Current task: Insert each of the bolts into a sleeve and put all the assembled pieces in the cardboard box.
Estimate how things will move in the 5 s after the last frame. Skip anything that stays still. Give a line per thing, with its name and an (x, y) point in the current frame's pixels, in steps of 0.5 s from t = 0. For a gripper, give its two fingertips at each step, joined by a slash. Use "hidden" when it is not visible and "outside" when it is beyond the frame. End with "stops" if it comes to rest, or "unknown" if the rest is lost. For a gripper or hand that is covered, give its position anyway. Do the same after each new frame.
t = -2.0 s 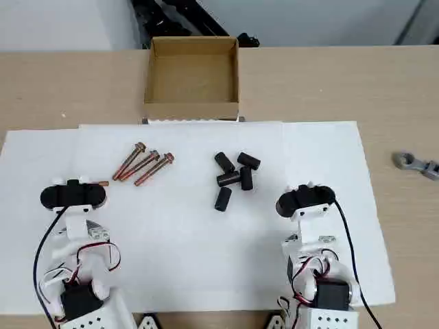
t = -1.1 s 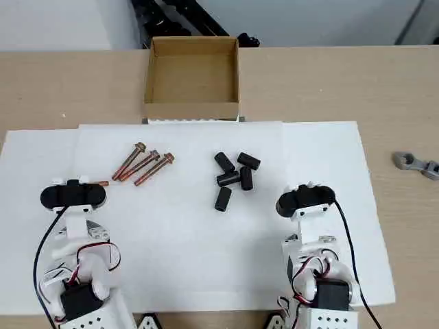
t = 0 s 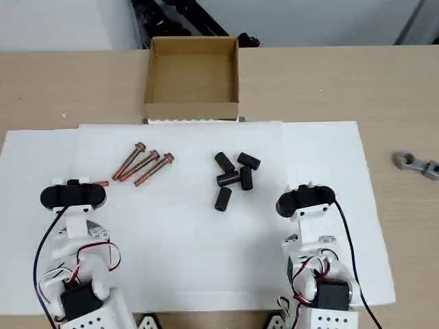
left gripper: (82, 228)/(89, 228) (82, 228)/(89, 227) (81, 227)/(88, 227) (73, 224)/(81, 223) (61, 209)/(69, 207) (60, 195)/(69, 192) (60, 197)/(74, 192) (64, 203)/(79, 192) (70, 204)/(84, 188) stops
right gripper: (295, 236)/(303, 235) (295, 236)/(303, 235) (296, 235)/(303, 234) (301, 228)/(309, 228) (311, 210)/(319, 211) (302, 191)/(311, 191) (283, 190)/(292, 188) (269, 182)/(278, 179) (275, 177)/(285, 175) (287, 174)/(297, 172) (291, 174)/(300, 173)

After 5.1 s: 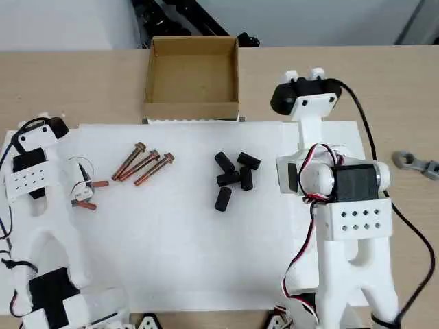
left gripper: (72, 204)/(85, 187) (74, 209)/(88, 195) (73, 222)/(86, 215) (80, 226)/(93, 221) (97, 228)/(112, 224) (102, 230)/(116, 228) (100, 228)/(115, 225) (98, 224)/(112, 221) stops
right gripper: (291, 174)/(300, 173) (295, 183)/(306, 181) (298, 204)/(308, 202) (305, 205)/(316, 204) (311, 200)/(324, 200) (311, 203)/(326, 202) stops

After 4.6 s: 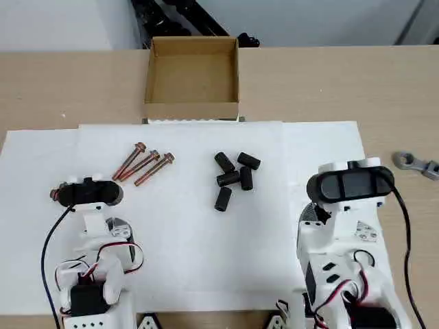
right gripper: (311, 204)/(326, 203) (312, 205)/(325, 204) (312, 205)/(324, 206) (306, 207)/(318, 207) (300, 209)/(312, 209) (300, 211)/(312, 211) (302, 212)/(313, 212) (303, 213)/(315, 213) (304, 209)/(316, 209) (304, 199)/(317, 199) (300, 202)/(313, 201)

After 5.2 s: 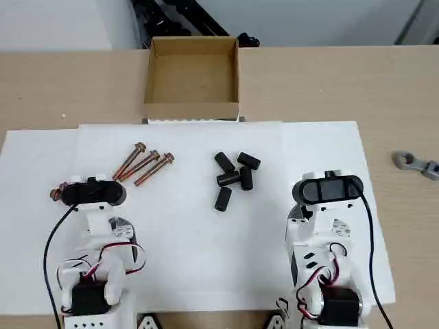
left gripper: (100, 224)/(115, 222) (106, 216)/(120, 217) (91, 210)/(106, 208) (77, 203)/(91, 199) (60, 198)/(74, 190) (55, 203)/(69, 187) (54, 206)/(67, 185) (58, 205)/(69, 184) (61, 204)/(69, 191) (61, 199)/(67, 192) (59, 193)/(66, 187)
right gripper: (299, 204)/(311, 203) (299, 202)/(311, 201) (285, 194)/(296, 192) (271, 186)/(281, 182) (254, 180)/(264, 176) (249, 176)/(260, 170) (246, 173)/(258, 167) (245, 174)/(258, 168) (243, 174)/(256, 168) (236, 180)/(250, 175) (227, 190)/(242, 186)

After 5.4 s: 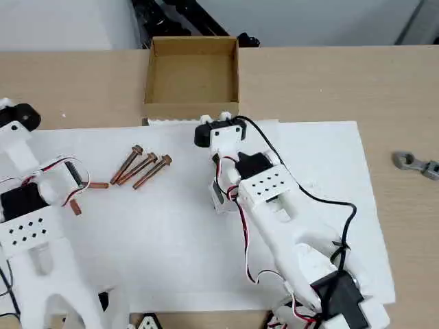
copper flange bolt: (67, 193) (67, 193) (67, 193) (67, 193) (67, 193) (67, 193) (67, 194) (91, 170) (116, 147) (137, 124) (155, 108)
black cylindrical sleeve: hidden (222, 199) hidden hidden (222, 199) (224, 200) hidden hidden hidden (236, 126) (225, 156)
left gripper: (58, 188)/(65, 183) (58, 188)/(65, 183) (58, 188)/(65, 183) (58, 188)/(65, 183) (58, 188)/(65, 183) (58, 188)/(66, 183) (59, 187)/(67, 184) (84, 163)/(92, 161) (109, 139)/(118, 138) (131, 116)/(141, 116) (149, 99)/(160, 100)
right gripper: (219, 198)/(235, 195) (212, 198)/(232, 196) (211, 199)/(234, 199) (211, 199)/(234, 200) (212, 200)/(234, 202) (217, 202)/(230, 199) (221, 193)/(234, 187) (224, 173)/(237, 167) (227, 153)/(241, 147) (228, 131)/(244, 124) (218, 162)/(233, 154)

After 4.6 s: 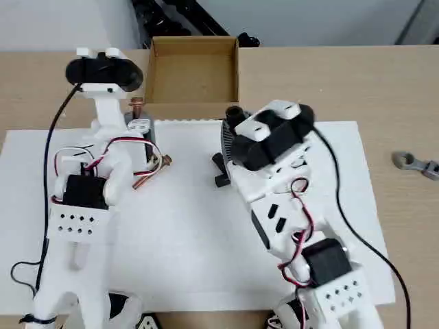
copper flange bolt: (138, 121) (159, 105) (172, 97) (171, 119) (176, 134) (182, 136) (182, 136) (191, 136) (192, 142) (187, 134) (189, 130)
black cylindrical sleeve: (237, 119) (222, 165) (205, 173) (197, 170) (196, 166) (209, 163) (206, 168) stops
left gripper: (132, 112)/(142, 112) (153, 96)/(164, 97) (162, 85)/(176, 85) (159, 108)/(173, 107) (163, 123)/(177, 122) (169, 125)/(185, 124) (169, 124)/(185, 123) (178, 123)/(194, 122) (180, 129)/(195, 127) (175, 120)/(189, 119) (177, 117)/(191, 115)
right gripper: (227, 123)/(245, 116) (215, 171)/(230, 163) (199, 180)/(213, 170) (192, 176)/(205, 166) (190, 172)/(203, 161) (199, 169)/(217, 159) (196, 172)/(215, 161) (198, 175)/(215, 163) stops

